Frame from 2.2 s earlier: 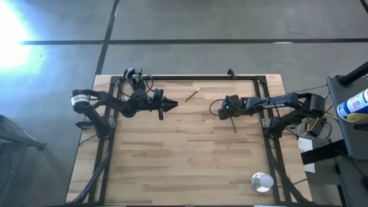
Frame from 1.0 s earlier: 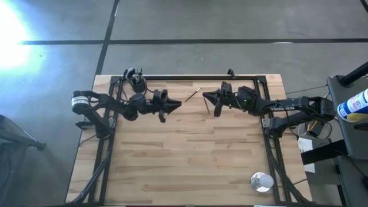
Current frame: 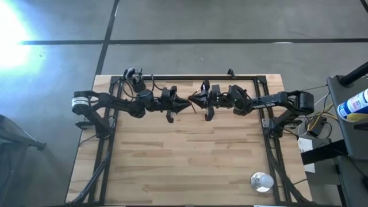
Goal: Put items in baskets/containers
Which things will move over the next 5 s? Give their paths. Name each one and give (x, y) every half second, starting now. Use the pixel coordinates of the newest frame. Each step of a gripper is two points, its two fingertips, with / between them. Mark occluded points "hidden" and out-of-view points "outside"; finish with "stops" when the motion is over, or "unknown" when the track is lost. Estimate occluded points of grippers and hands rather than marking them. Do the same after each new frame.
dark pencil: (192, 105) (192, 105) hidden hidden hidden hidden hidden hidden hidden (137, 79) (137, 79)
robot's left gripper: (191, 102)/(190, 103) (190, 101)/(190, 102) (191, 99)/(191, 99) (160, 77)/(161, 77) (134, 69)/(134, 69) (136, 71)/(136, 71) (138, 71)/(141, 72) (157, 85)/(159, 87) (157, 93)/(159, 95) (157, 93)/(159, 96) (160, 96)/(162, 98)
robot's right gripper: (189, 97)/(189, 97) (189, 98)/(189, 97) (189, 98)/(189, 98) (193, 96)/(193, 95) (193, 97)/(193, 96) (193, 97)/(193, 97) (203, 90)/(203, 88) (201, 90)/(202, 86) (200, 89)/(200, 85) (201, 91)/(201, 90) (201, 90)/(201, 90)

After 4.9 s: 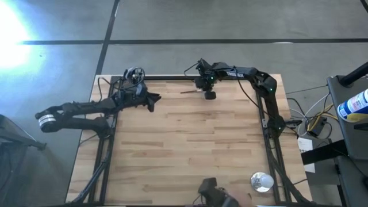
black pen with silver tip: (191, 91) (181, 96) (177, 101) (175, 106) (174, 104) hidden hidden (140, 78) stops
robot's left gripper: (159, 95)/(161, 97) (165, 97)/(167, 98) (176, 98)/(176, 100) (182, 97)/(183, 98) (182, 95)/(182, 95) (166, 82)/(166, 82) (137, 62)/(137, 62) (135, 69)/(135, 69) (135, 71)/(137, 71) (146, 80)/(146, 81) (154, 101)/(154, 101)
robot's right gripper: (202, 91)/(202, 91) (195, 90)/(195, 90) (188, 94)/(188, 94) (186, 94)/(186, 94) (185, 95)/(185, 95) (194, 91)/(194, 89) (201, 89)/(201, 89) (201, 89)/(201, 89) (201, 90)/(201, 90) (199, 100)/(199, 100) (217, 103)/(217, 103)

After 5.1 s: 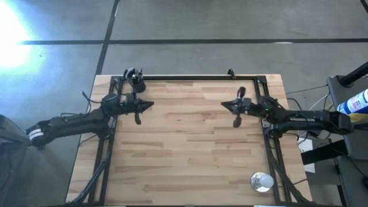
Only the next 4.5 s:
robot's left gripper: (154, 102)/(154, 102) (150, 102)/(150, 102) (146, 103)/(146, 103) (145, 110)/(145, 110) stops
robot's right gripper: (220, 103)/(220, 103) (232, 104)/(232, 104) stops

